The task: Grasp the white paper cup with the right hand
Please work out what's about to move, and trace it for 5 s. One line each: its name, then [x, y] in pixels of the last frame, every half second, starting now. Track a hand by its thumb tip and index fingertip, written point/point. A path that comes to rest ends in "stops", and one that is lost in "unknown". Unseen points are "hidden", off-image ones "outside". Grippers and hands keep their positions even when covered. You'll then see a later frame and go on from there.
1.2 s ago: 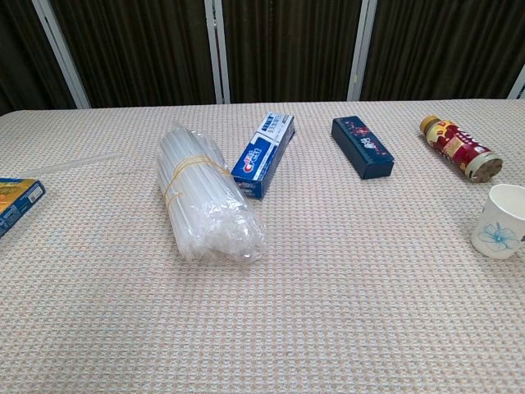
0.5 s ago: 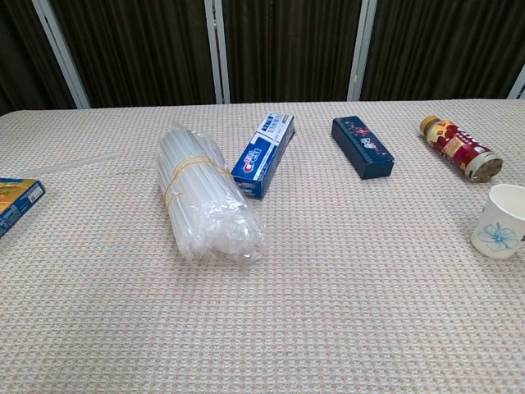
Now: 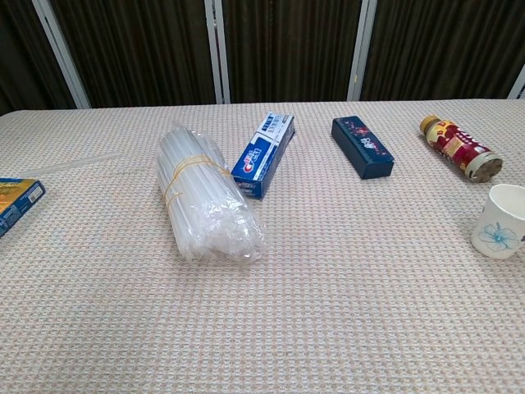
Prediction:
white paper cup with flower print: [504, 222] [504, 222] [504, 222] [505, 225] [492, 217] [491, 208] [493, 199] [504, 198] stops
right robot hand: outside [523, 193]/[523, 152] [523, 201]/[500, 164] [523, 232]/[501, 188] [508, 218]/[495, 187] [512, 209]/[499, 179] [523, 204]/[505, 171] [523, 201]/[506, 140] [523, 205]/[488, 172] [506, 213]/[482, 175] [499, 212]/[486, 181]

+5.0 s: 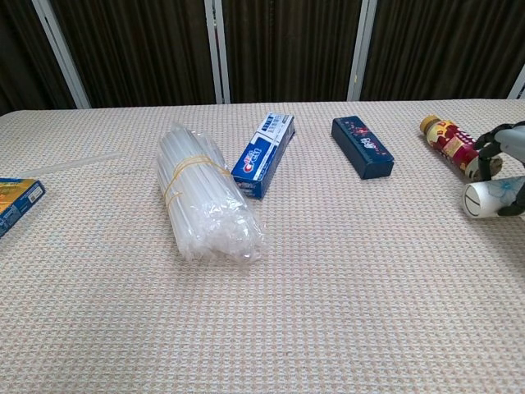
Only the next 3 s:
white paper cup with flower print: [500, 197] [464, 167] [476, 175] [484, 191] [502, 203] [510, 207] [511, 208]
right robot hand: [499, 212]/[486, 181] [454, 170]/[461, 136] [467, 177]/[478, 146] [476, 194]/[489, 161] [506, 205]/[518, 173] outside outside

